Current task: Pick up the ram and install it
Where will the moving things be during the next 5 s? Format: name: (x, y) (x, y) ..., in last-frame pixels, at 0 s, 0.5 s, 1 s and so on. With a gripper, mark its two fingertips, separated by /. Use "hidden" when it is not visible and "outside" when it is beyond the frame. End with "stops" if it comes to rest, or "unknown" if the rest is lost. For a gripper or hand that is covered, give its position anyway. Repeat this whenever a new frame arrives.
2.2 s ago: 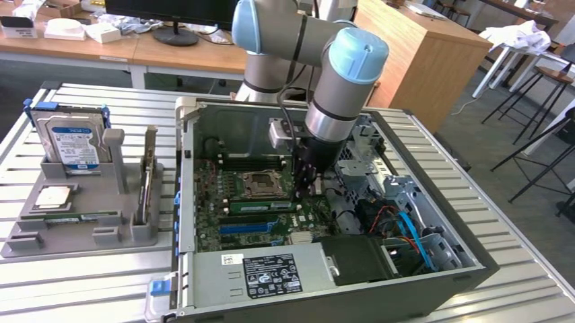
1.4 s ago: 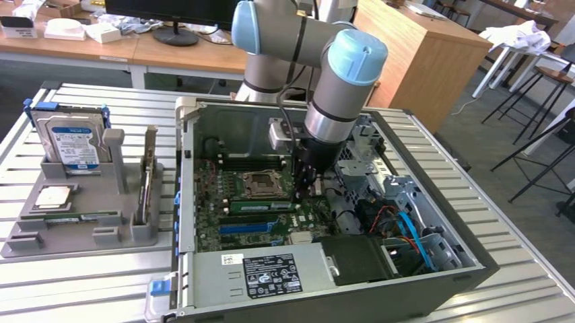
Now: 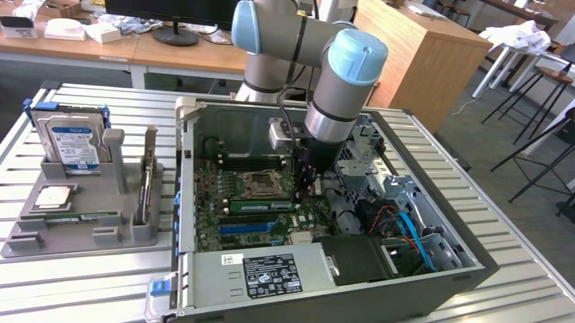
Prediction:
black robot gripper: (296, 203)/(296, 200) (298, 199)/(298, 196) (299, 195)/(299, 192) (300, 193)/(300, 190) (300, 192)/(300, 189) (296, 193)/(296, 190) (290, 193)/(290, 190) (281, 193)/(281, 190) (273, 194)/(273, 191) (266, 194)/(266, 192) (260, 195)/(260, 192)

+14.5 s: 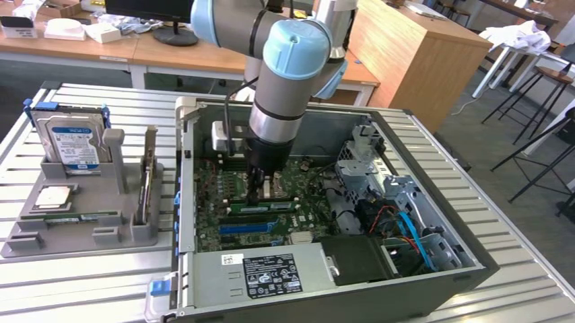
black robot gripper: (252, 205)/(252, 203) (253, 202)/(253, 200) (254, 197)/(254, 194) (256, 189)/(256, 187) (258, 182)/(258, 179) (260, 175)/(260, 172) (261, 167)/(261, 164) (263, 160)/(263, 157) (264, 160)/(264, 157) (268, 160)/(268, 157) (274, 160)/(274, 157)

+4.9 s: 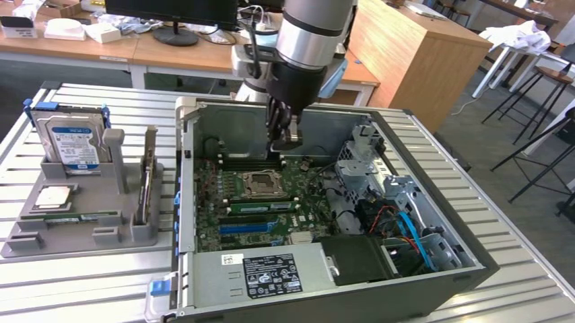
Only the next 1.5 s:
black robot gripper: (272, 160)/(272, 157) (280, 160)/(280, 157) (286, 160)/(286, 157) (290, 160)/(290, 157)

